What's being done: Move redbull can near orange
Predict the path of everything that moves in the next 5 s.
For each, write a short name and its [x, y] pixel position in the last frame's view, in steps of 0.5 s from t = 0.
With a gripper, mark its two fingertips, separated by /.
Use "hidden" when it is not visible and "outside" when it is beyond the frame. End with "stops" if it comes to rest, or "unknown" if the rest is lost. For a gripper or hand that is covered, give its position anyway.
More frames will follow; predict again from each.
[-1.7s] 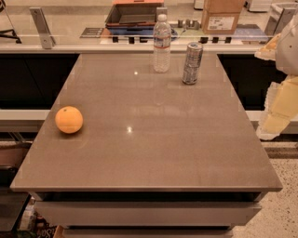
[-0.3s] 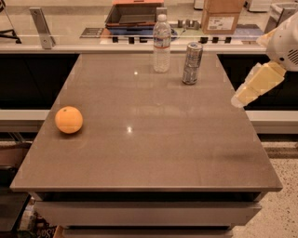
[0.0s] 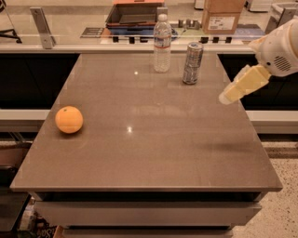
robot gripper with yellow fingers: [223, 99]/[250, 45] [210, 94]/[243, 46] [201, 88]/[237, 45] [193, 81]/[231, 45] [188, 77]/[225, 50] [184, 72]/[222, 47] [181, 68]/[217, 42] [179, 62]/[210, 40] [180, 56]/[200, 43] [180, 55]/[196, 45] [180, 55]/[196, 45]

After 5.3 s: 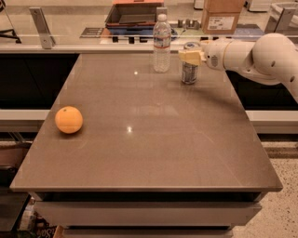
silver Red Bull can: [190, 63] [186, 61] [182, 59] [166, 62] [149, 71] [130, 84] [111, 97] [100, 109] [95, 115] stops
robot gripper with yellow fingers: [180, 55]/[195, 45] [175, 51]/[190, 42] [169, 48]/[185, 38] [152, 51]/[169, 40] [133, 61]/[150, 46] [112, 76]/[129, 59] [91, 91]/[108, 72] [80, 101]/[98, 83] [74, 108]/[92, 91] stops

